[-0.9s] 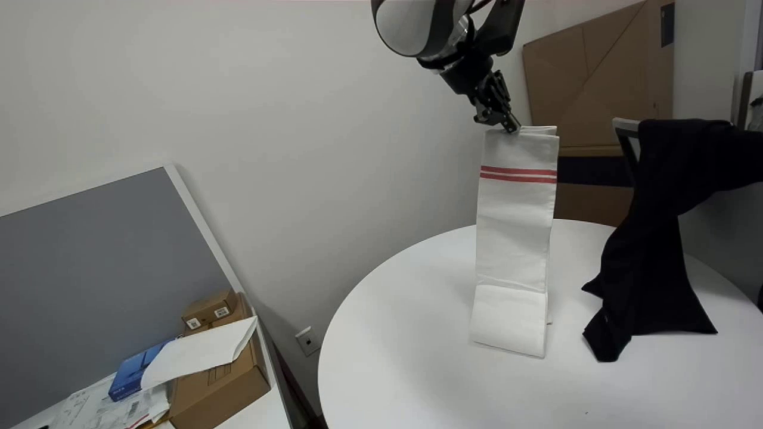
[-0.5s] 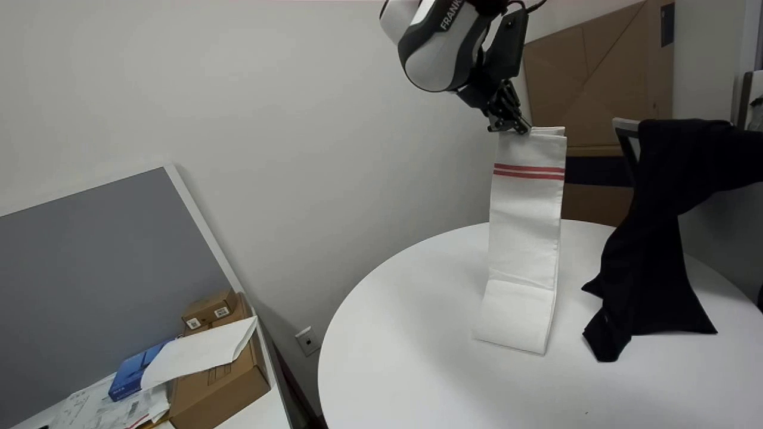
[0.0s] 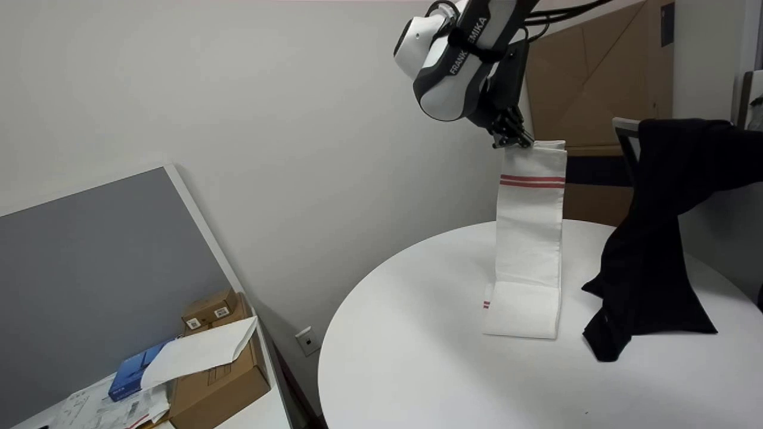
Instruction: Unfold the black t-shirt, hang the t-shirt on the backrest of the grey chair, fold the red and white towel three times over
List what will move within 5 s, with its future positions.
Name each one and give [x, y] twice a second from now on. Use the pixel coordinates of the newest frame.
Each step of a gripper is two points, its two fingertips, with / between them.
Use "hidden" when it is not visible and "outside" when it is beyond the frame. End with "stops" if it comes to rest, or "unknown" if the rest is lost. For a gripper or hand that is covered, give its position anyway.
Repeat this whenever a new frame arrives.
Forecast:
white towel with red stripes: [527, 242] [533, 274] [526, 302] [523, 314] [533, 321] [539, 302] [537, 291] [529, 291] [524, 294] [523, 309] [523, 309]
gripper: [530, 142]/[530, 143] [545, 200]/[545, 201] [523, 281]/[523, 282] [511, 318]/[511, 319] [537, 308]/[537, 309] [553, 263]/[553, 264] [549, 240]/[549, 241] [533, 244]/[532, 244] [521, 241]/[521, 242] [522, 231]/[508, 242] [523, 213]/[490, 228]

